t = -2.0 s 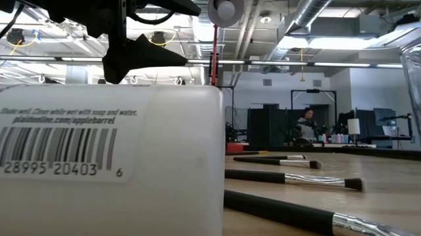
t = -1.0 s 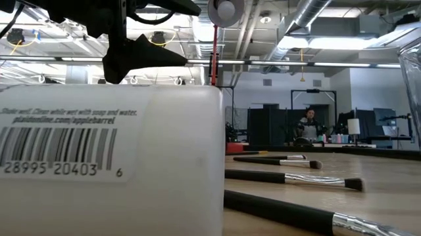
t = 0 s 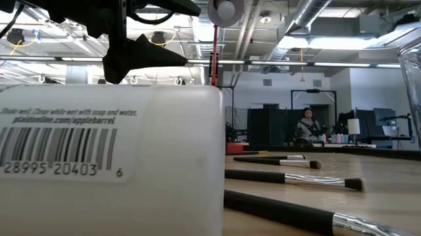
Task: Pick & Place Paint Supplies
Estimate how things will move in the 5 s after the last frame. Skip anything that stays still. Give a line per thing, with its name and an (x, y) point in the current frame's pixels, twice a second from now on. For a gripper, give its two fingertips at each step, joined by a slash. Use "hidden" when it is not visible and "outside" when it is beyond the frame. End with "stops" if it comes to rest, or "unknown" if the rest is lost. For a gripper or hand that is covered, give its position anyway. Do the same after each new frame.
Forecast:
robot's left gripper: (187, 60)/(198, 16) (187, 60)/(198, 16) (187, 60)/(198, 16) (183, 58)/(192, 12) (164, 75)/(172, 31) outside outside outside (27, 117)/(48, 109) (78, 116)/(95, 111) (97, 118)/(114, 114)

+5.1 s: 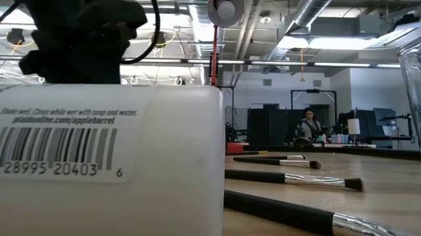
robot's left gripper: (103, 117)/(119, 113) (147, 82)/(162, 76) (158, 72)/(172, 66) (162, 82)/(175, 81) (169, 77)/(180, 80) (177, 97)/(188, 101) (200, 96)/(209, 99) (219, 95)/(228, 92) (237, 108)/(246, 105) (247, 127)/(257, 125) (243, 135)/(253, 133)
robot's right gripper: outside outside outside outside/(239, 11) (266, 46)/(265, 54) (269, 54)/(269, 62) (268, 55)/(269, 63) (268, 57)/(269, 65) (267, 61)/(269, 68) (270, 66)/(272, 72) (271, 67)/(273, 73)

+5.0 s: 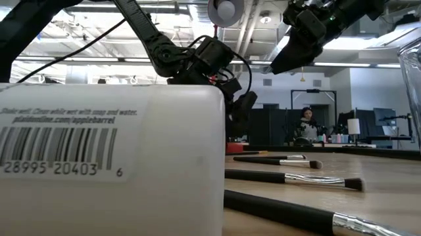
thin black paintbrush with orange tip: (234, 153) (234, 153) (234, 153) (232, 153) (231, 153) (228, 154) (222, 154) (216, 155) stops
robot's left gripper: (243, 135)/(253, 133) (240, 138)/(249, 136) (242, 138)/(252, 136) (240, 137)/(251, 136) (247, 152)/(258, 153) (244, 164)/(249, 164) (243, 169)/(243, 169) (210, 168)/(210, 168) (190, 165)/(190, 165) (189, 166)/(189, 166) (195, 162)/(195, 162)
robot's right gripper: (271, 67)/(273, 73) (271, 67)/(273, 73) (271, 67)/(273, 73) (272, 66)/(273, 72) (275, 70)/(276, 75) (279, 74)/(279, 79) (284, 79)/(283, 83) (281, 79)/(280, 83) (260, 129)/(256, 125) (251, 138)/(247, 133) (248, 136)/(245, 132)

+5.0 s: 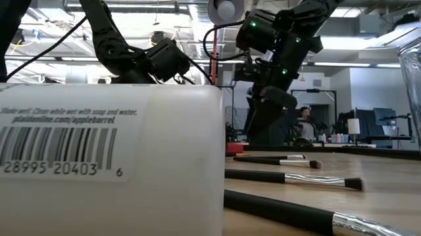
robot's left gripper: (195, 162)/(195, 162) (194, 164)/(194, 164) (192, 165)/(192, 165) (193, 164)/(193, 164) (194, 163)/(194, 163) (196, 162)/(196, 162) (207, 135)/(209, 134) (202, 137)/(206, 136) (201, 159)/(206, 159) (203, 162)/(203, 162) (203, 162)/(203, 162)
robot's right gripper: (248, 136)/(245, 132) (250, 146)/(246, 144) (253, 158)/(249, 154) (253, 159)/(251, 158) (253, 159)/(252, 159) (254, 160)/(254, 160) (254, 158)/(254, 158) (254, 156)/(254, 156) (249, 151)/(249, 151) stops

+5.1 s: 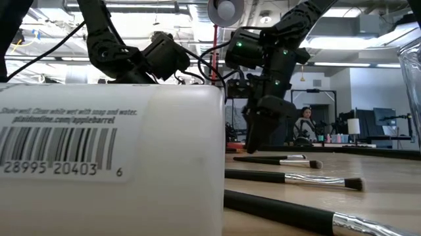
thin black paintbrush with orange tip: (222, 151) (223, 151) (226, 151) (228, 150) (229, 146) (231, 143) (237, 143) (247, 133) (261, 103) (275, 63) hidden
robot's left gripper: (203, 162)/(203, 162) (205, 161)/(205, 161) (207, 159)/(207, 159) (211, 155)/(211, 155) (215, 151)/(215, 151) (215, 150)/(215, 150) (214, 150)/(216, 149) (211, 148)/(218, 146) (187, 135)/(193, 132) (181, 135)/(188, 131) (182, 134)/(189, 130)
robot's right gripper: (248, 151)/(246, 150) (244, 149)/(241, 147) (244, 149)/(241, 147) (247, 150)/(243, 149) (247, 150)/(244, 149) (248, 151)/(248, 151) (254, 153)/(254, 153) (266, 137)/(266, 137) (295, 112)/(295, 112) (312, 61)/(312, 61) (373, 7)/(373, 7)

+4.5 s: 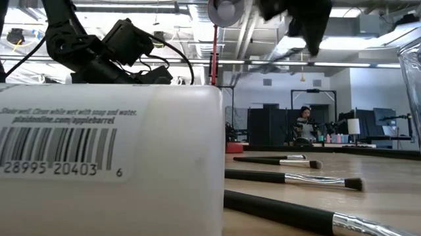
robot's left gripper: (181, 135)/(188, 131) (182, 134)/(189, 130) (183, 133)/(190, 127) (183, 131)/(190, 125) (181, 130)/(188, 122) stops
robot's right gripper: (313, 57)/(313, 57) (383, 6)/(383, 6) outside outside outside outside outside outside outside outside outside

